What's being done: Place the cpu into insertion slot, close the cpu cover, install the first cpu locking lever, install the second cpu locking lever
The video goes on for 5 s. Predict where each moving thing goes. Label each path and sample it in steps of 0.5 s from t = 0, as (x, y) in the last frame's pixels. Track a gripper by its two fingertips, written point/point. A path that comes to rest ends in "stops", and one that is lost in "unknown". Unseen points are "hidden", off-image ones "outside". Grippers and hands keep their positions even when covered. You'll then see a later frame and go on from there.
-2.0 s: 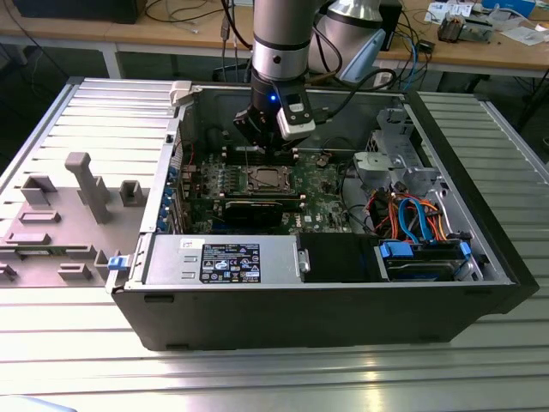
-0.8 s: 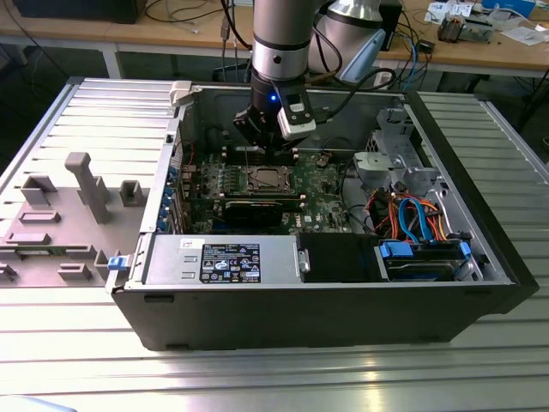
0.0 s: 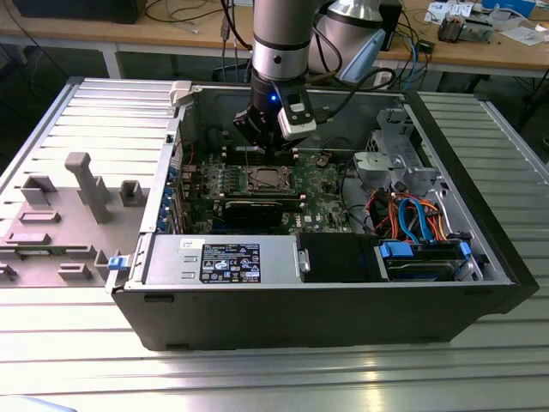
gripper: (269, 164)/(269, 164) (269, 164)/(269, 164) (269, 164)/(269, 164) (269, 164)/(269, 164) (269, 164)/(268, 164) (268, 164)/(268, 164) (267, 162)/(267, 162) (264, 162)/(263, 162) (263, 162)/(263, 162) (263, 162)/(263, 163) (255, 162)/(255, 162)

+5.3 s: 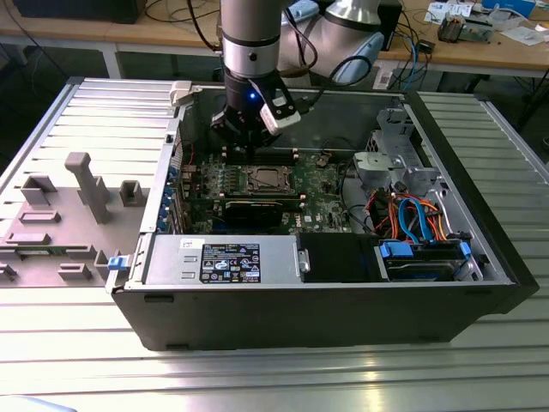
metal cpu locking lever: (246, 157) (246, 157) (246, 157) (246, 157) (248, 157) (252, 157) (256, 158) (260, 158) stops
gripper: (250, 162)/(250, 162) (241, 161)/(241, 161) (238, 158)/(238, 158) (237, 154)/(237, 154) (238, 148)/(237, 148) (242, 147)/(242, 147) (246, 147)/(245, 147) (250, 148)/(249, 148) stops

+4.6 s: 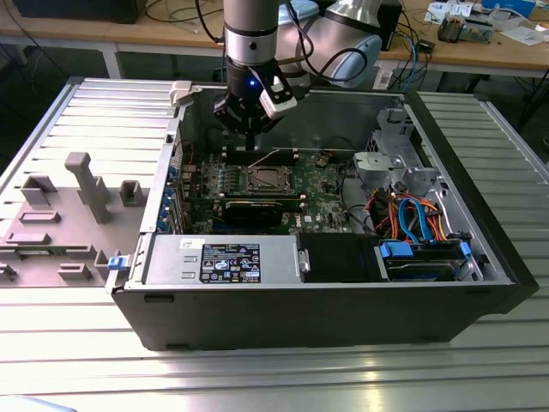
gripper: (250, 149)/(250, 149) (250, 149)/(250, 149) (250, 148)/(250, 148) (250, 149)/(250, 149) (252, 150)/(252, 150) (255, 152)/(254, 152) (257, 153)/(257, 153) stops

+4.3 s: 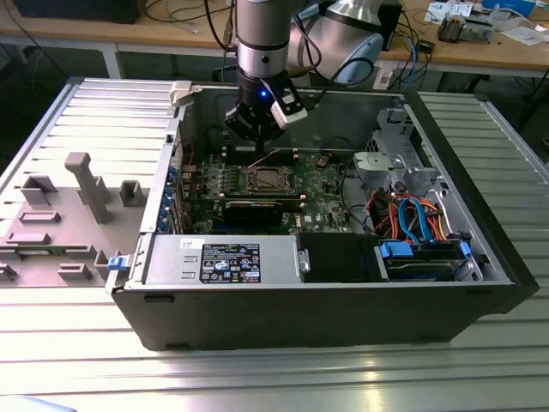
gripper: (259, 154)/(259, 154) (260, 154)/(259, 154) (260, 154)/(260, 154) (263, 154)/(262, 154) (265, 155)/(265, 155) (267, 155)/(267, 155) (270, 156)/(269, 156) (272, 157)/(272, 157) (274, 158)/(273, 158) stops

